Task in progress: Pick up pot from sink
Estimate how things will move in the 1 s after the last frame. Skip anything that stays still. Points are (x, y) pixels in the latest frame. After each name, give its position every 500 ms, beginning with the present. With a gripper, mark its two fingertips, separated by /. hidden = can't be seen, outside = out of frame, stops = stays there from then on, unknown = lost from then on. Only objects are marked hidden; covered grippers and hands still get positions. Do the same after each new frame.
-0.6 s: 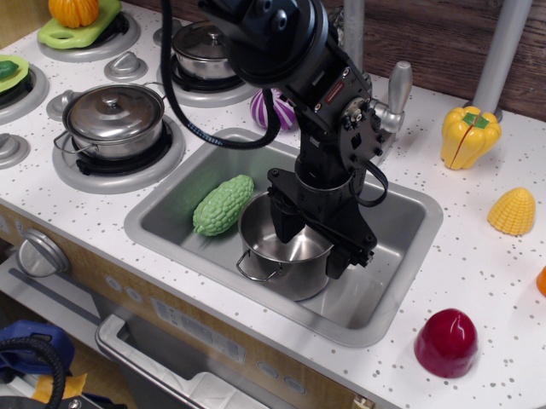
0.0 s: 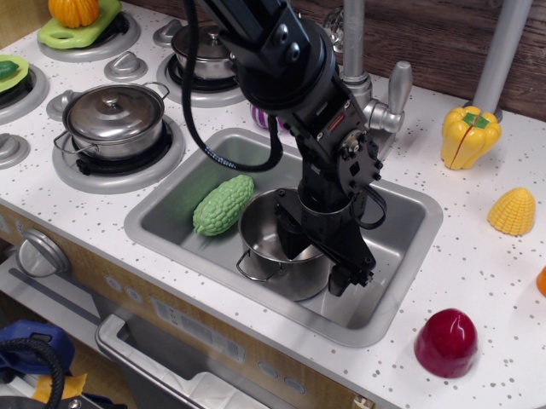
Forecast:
open steel pot: (287, 245) (287, 245) (263, 226)
black gripper: (290, 256)/(335, 294) (299, 269)/(315, 283) (290, 258)/(299, 268)

